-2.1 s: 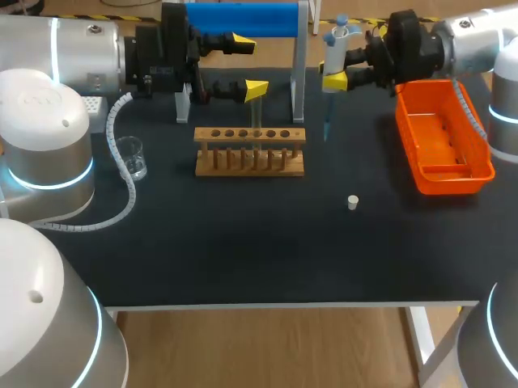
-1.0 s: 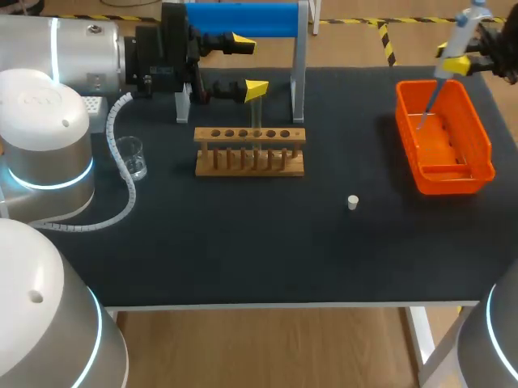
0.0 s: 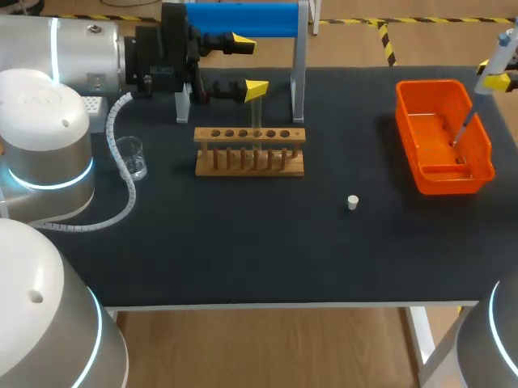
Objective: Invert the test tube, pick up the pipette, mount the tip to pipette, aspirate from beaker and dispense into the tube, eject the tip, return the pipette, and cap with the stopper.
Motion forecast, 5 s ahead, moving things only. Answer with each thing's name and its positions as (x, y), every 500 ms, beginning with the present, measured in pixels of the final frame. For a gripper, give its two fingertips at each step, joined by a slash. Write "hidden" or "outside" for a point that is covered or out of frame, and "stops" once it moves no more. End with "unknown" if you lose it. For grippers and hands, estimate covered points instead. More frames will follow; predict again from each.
white and blue pipette: (495, 70) (496, 76) stops
robot's left gripper: (256, 47)/(267, 82) (256, 47)/(267, 82) (256, 47)/(267, 82) (256, 47)/(267, 82) (256, 47)/(267, 82) (295, 28)/(310, 62) (378, 1)/(398, 35) (441, 4)/(467, 36) (470, 13)/(486, 31) (477, 22)/(477, 22) (479, 24)/(479, 24)
robot's right gripper: (481, 79)/(476, 71) (484, 87)/(479, 79) stops

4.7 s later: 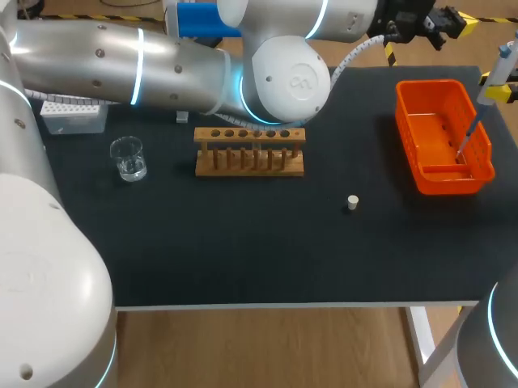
robot's left gripper: (476, 22)/(476, 22) (490, 25)/(490, 25) (508, 31)/(508, 31) (514, 32)/(514, 32) (513, 37)/(513, 37) (515, 36)/(515, 36) (511, 38)/(511, 38) (509, 41)/(509, 41) (508, 44)/(508, 44) (506, 48)/(506, 48) (503, 50)/(503, 50)

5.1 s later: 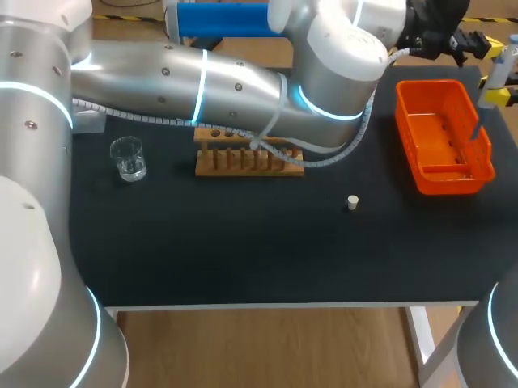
robot's left gripper: (503, 48)/(503, 48) (501, 23)/(509, 34) outside/(486, 0) outside (380, 0)/(397, 26) (348, 35)/(370, 60) (348, 53)/(365, 81) (336, 60)/(348, 89) (318, 76)/(335, 109) (314, 80)/(333, 112) (312, 76)/(332, 109)

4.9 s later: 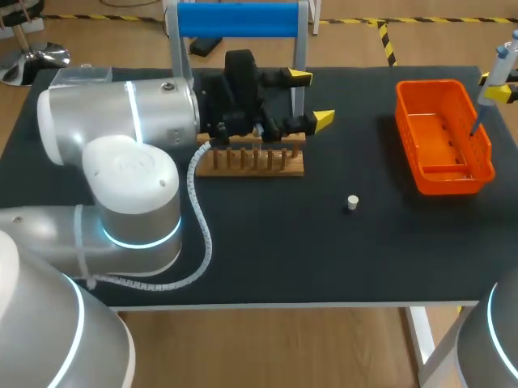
white and blue pipette: (496, 81) (496, 81) (496, 81) (496, 81) (495, 79) (468, 78) (407, 82) (356, 85) (320, 86) (302, 95) (293, 96)
robot's left gripper: (313, 79)/(333, 111) (303, 73)/(321, 106) (285, 73)/(300, 106) stops
robot's right gripper: (482, 91)/(478, 82) (482, 91)/(478, 82) (482, 91)/(478, 82) (482, 91)/(478, 82) (482, 91)/(478, 82) (459, 86)/(454, 77) (392, 96)/(387, 87) (338, 97)/(334, 87) (305, 100)/(302, 91) (287, 109)/(284, 100) (273, 113)/(271, 103)

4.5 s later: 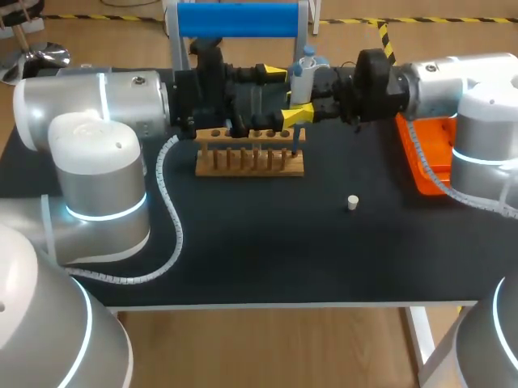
white and blue pipette: (302, 95) (293, 96) (284, 97) (282, 98) (283, 99) (285, 102) stops
robot's left gripper: (288, 76)/(302, 110) (288, 76)/(302, 110) (288, 76)/(302, 110) (289, 79)/(300, 106) (290, 81)/(299, 104) (292, 85)/(296, 95) stops
robot's right gripper: (287, 109)/(284, 100) (273, 113)/(271, 103) (265, 111)/(263, 101) (266, 110)/(264, 100) (265, 108)/(263, 98) (265, 112)/(264, 102) (301, 122)/(291, 87) (364, 73)/(364, 44) (332, 40)/(335, 13) (301, 30)/(307, 5) (297, 30)/(304, 5)

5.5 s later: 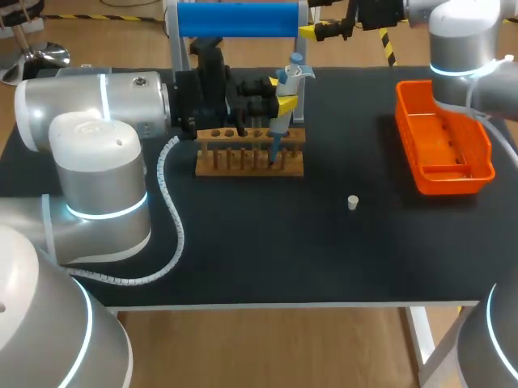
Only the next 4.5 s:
white and blue pipette: (286, 104) (244, 77) (203, 50) (187, 41) (191, 43) (199, 41) (200, 38) hidden hidden hidden
robot's left gripper: (293, 88)/(297, 97) (260, 58)/(265, 67) (211, 31)/(215, 38) (197, 23)/(204, 30) (200, 23)/(209, 28) (204, 17)/(214, 21) (201, 14)/(211, 18) (194, 15)/(205, 18) (194, 11)/(205, 13) (194, 12)/(205, 13)

